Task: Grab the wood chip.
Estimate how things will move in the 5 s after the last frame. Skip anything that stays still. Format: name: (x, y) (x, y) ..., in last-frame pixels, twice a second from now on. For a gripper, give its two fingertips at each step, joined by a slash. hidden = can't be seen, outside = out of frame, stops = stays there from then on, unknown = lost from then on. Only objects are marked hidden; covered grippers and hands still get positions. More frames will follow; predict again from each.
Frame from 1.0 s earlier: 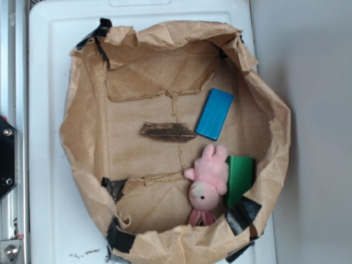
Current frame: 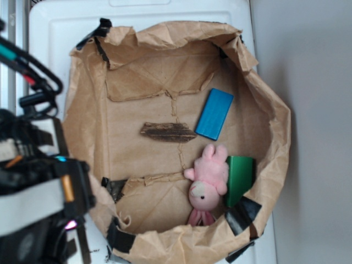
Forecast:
black robot gripper: (47, 176)/(58, 248) (155, 142)/(157, 209) (187, 132)/(187, 201) (185, 127)/(185, 195) (177, 104)/(173, 165) (183, 110)/(179, 165) (188, 118)/(185, 168) (185, 110)/(181, 165) (183, 102)/(177, 162) (177, 89)/(168, 151) (176, 96)/(166, 155)

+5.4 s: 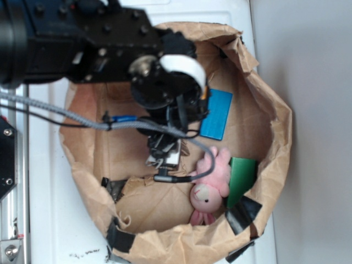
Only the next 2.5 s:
black robot gripper: (175, 102)/(164, 158) (173, 102)/(159, 161) (172, 104)/(157, 163) (172, 113)/(158, 162) (167, 123)/(157, 161) (163, 131)/(155, 161)

